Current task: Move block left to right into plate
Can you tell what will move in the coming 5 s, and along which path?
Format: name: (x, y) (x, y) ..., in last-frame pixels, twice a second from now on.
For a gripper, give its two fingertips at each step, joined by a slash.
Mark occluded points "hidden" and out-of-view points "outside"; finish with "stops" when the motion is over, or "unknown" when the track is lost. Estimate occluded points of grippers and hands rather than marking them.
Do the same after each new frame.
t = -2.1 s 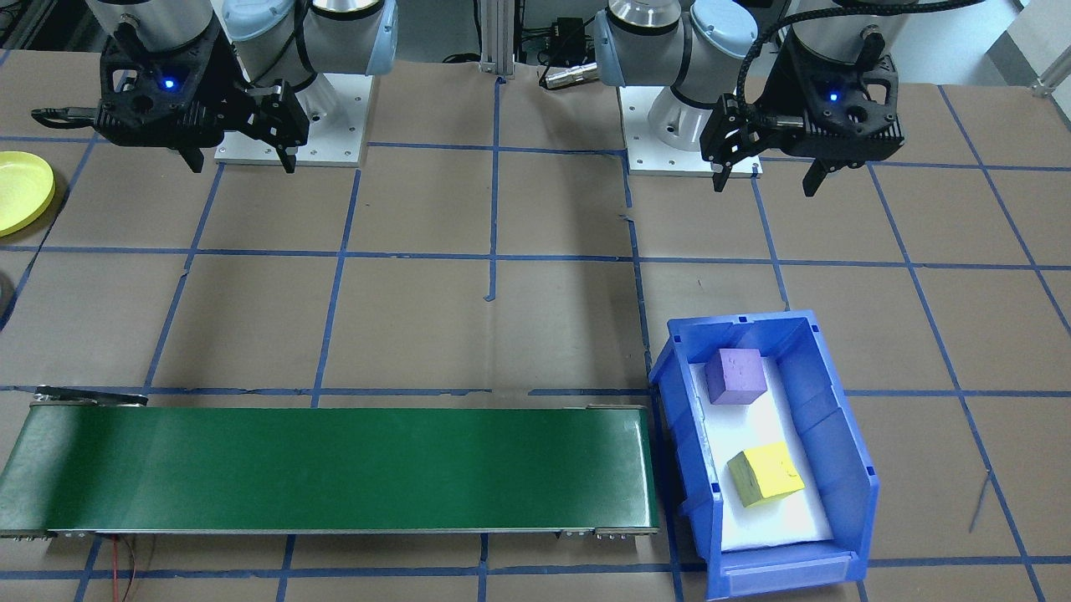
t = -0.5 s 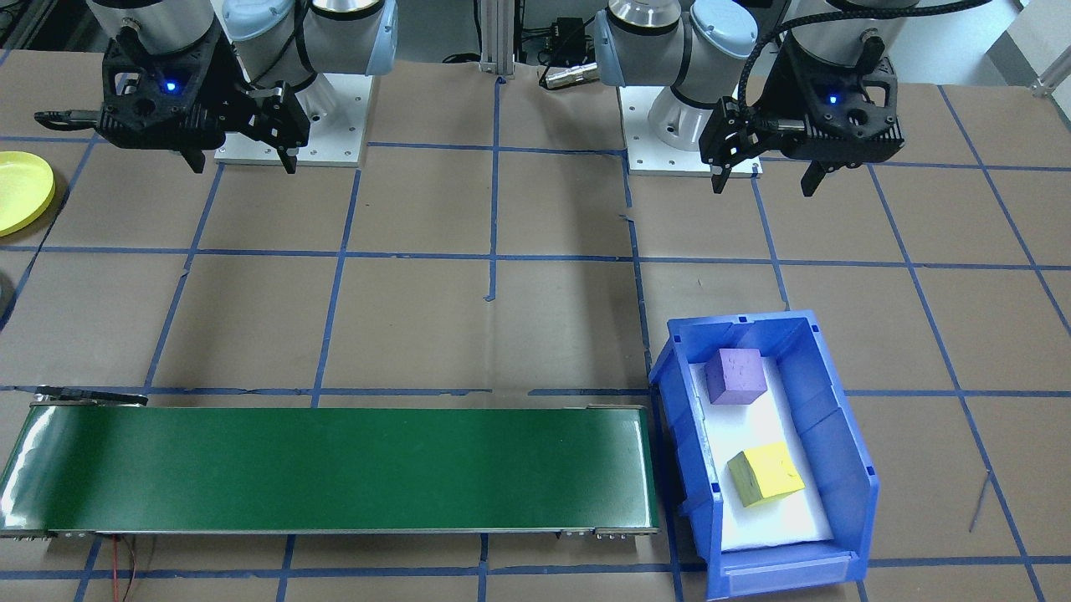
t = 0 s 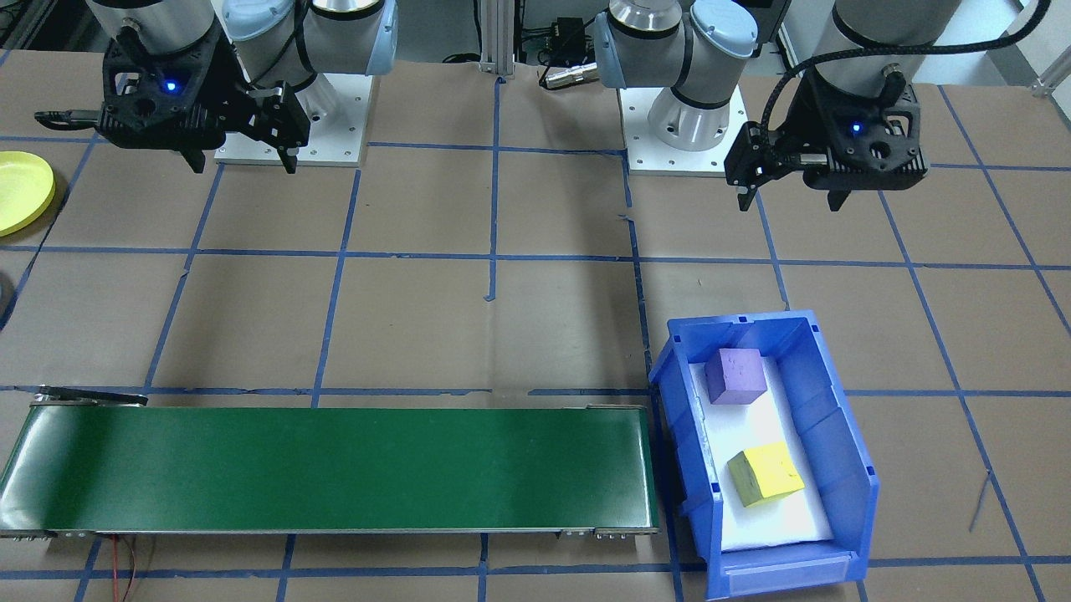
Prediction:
yellow block: (766, 473) (766, 473) (766, 473) (766, 473) (770, 474) (746, 458) (704, 431) (662, 412) (620, 443) (586, 457) (559, 455)
right gripper: (743, 209)/(833, 211) (740, 314)/(821, 319) (738, 415)/(810, 422) (742, 459)/(811, 467) (745, 480)/(811, 483) (721, 465)/(783, 467) (680, 434)/(740, 438) (638, 411)/(696, 418) (594, 442)/(652, 450) (603, 444)/(663, 451) (665, 416)/(732, 420)

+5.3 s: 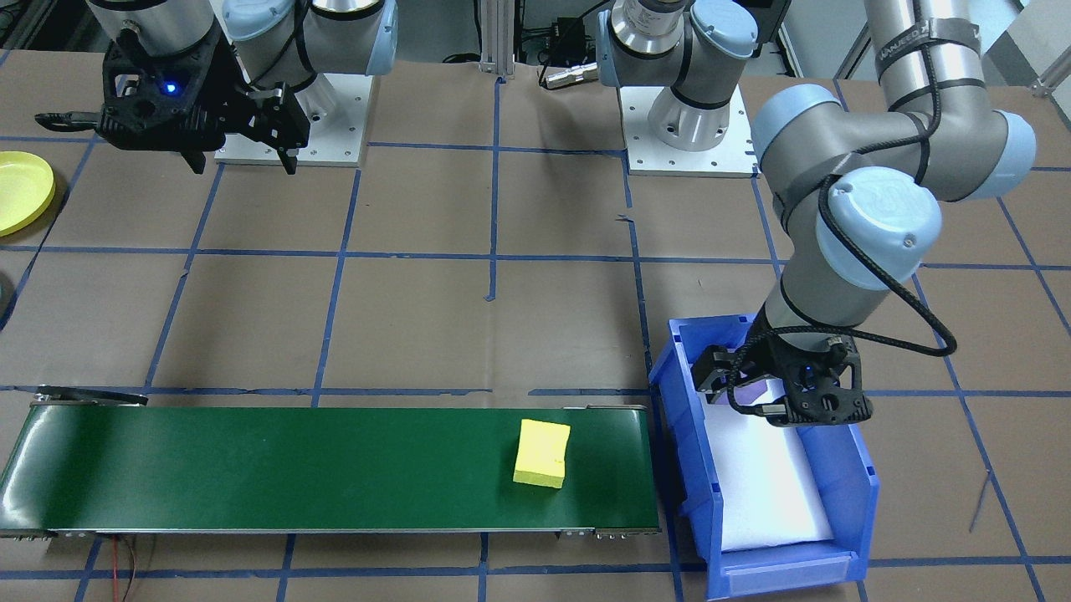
yellow block: (541, 453) (516, 453) (492, 453) (464, 454) (433, 454) (402, 455) (373, 455) (328, 459) (265, 462) (16, 409) hidden
purple block: (735, 375) (735, 375) (735, 375) (739, 376) (747, 380) (755, 383) (760, 380) (727, 399) (677, 426) (632, 449) (615, 451)
left gripper: (199, 174)/(291, 174) (211, 199)/(301, 199) (222, 224)/(310, 224) (252, 279)/(328, 283) (298, 361)/(354, 371) (341, 439)/(379, 454) (343, 449)/(386, 464) (299, 457)/(352, 467) (229, 462)/(291, 464) (11, 404)/(35, 401) outside
right gripper: (708, 396)/(780, 398) (706, 391)/(775, 393) (705, 385)/(770, 389) (711, 386)/(774, 388) (724, 392)/(785, 393) (736, 398)/(795, 396) (739, 395)/(799, 395) (702, 414)/(763, 414) (649, 441)/(711, 441) (601, 465)/(660, 464) (585, 464)/(643, 463)

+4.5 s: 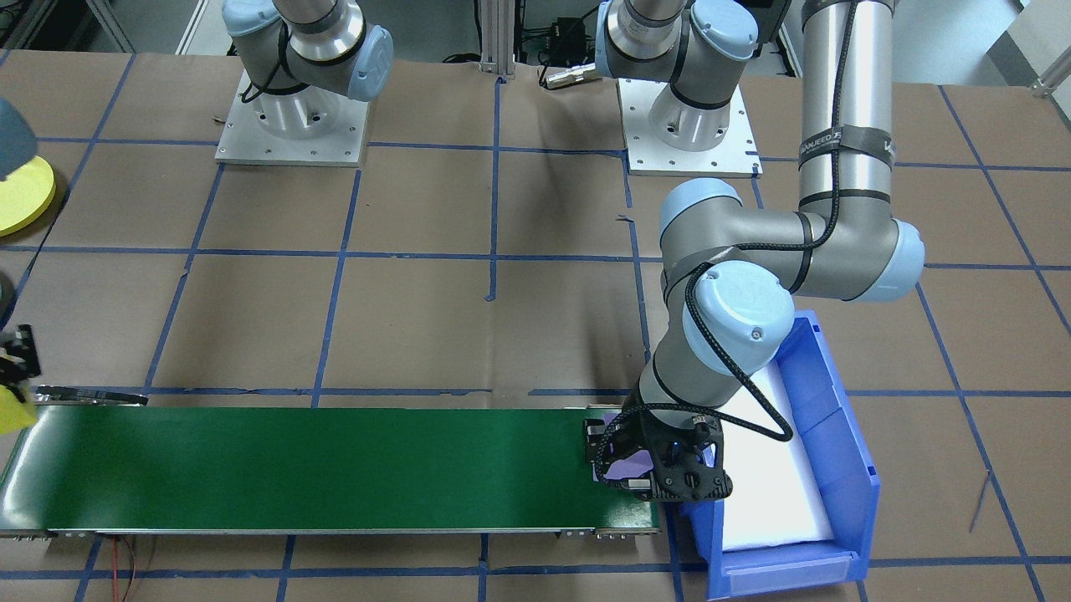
purple block: (629, 450) (614, 451) (582, 453) (547, 454) (517, 455) (490, 455) (463, 455) (436, 456) (409, 457) (384, 457) (354, 459)
left gripper: (0, 401)/(22, 398) outside outside outside outside (151, 395)/(231, 396) (209, 406)/(278, 411) (284, 420)/(338, 430) (355, 433)/(395, 448) (351, 439)/(397, 454) (339, 447)/(390, 458)
right gripper: (599, 467)/(658, 465) (584, 463)/(642, 463) (640, 368)/(712, 365) (704, 262)/(792, 256) (725, 225)/(817, 218) (729, 216)/(821, 209) (729, 212)/(821, 205) stops

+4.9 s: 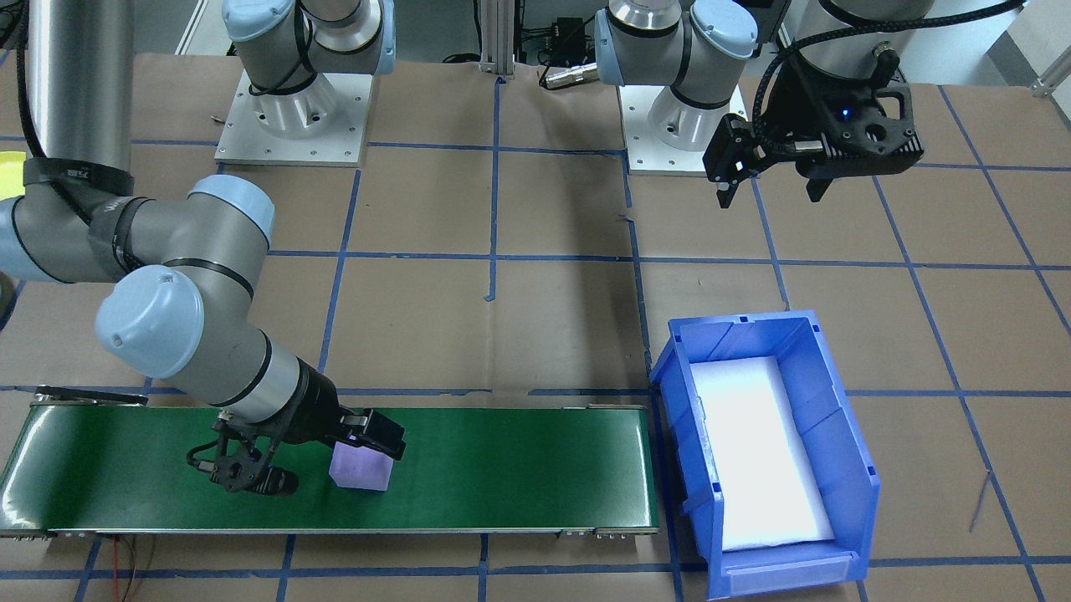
purple block: (361, 458) (302, 464) (124, 412) hidden hidden hidden hidden (7, 196) hidden hidden (7, 196)
left gripper: (348, 445)/(398, 458) (272, 462)/(333, 460) (92, 409)/(159, 404) outside outside outside outside outside outside (128, 298)/(220, 289) (219, 245)/(312, 241)

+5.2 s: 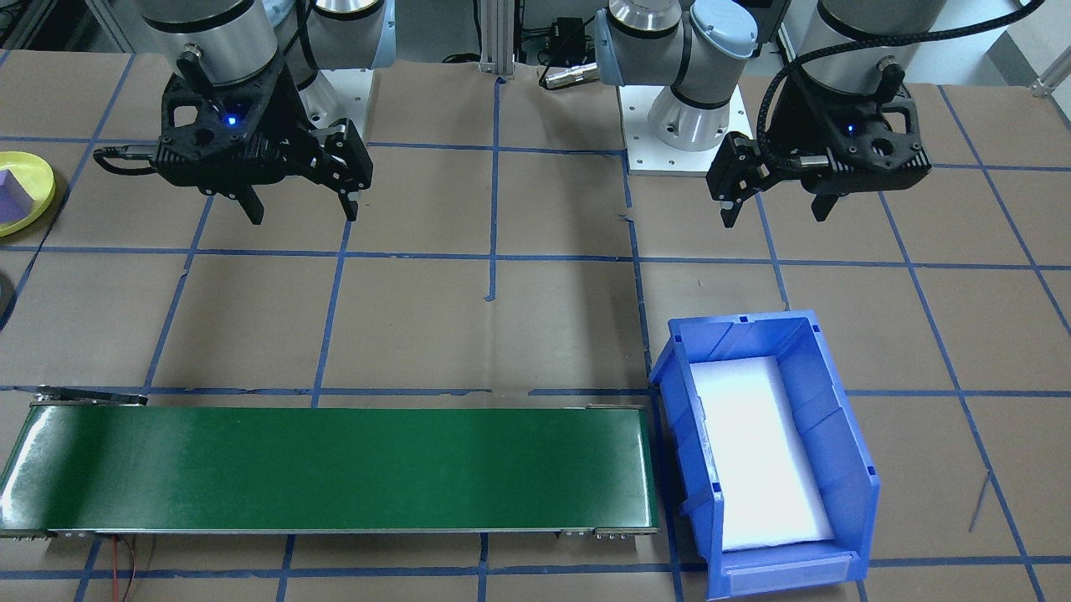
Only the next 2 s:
left gripper: (258, 222)/(351, 221) (238, 228)/(332, 226) (217, 235)/(312, 232) (204, 239)/(299, 236) (209, 241)/(304, 237)

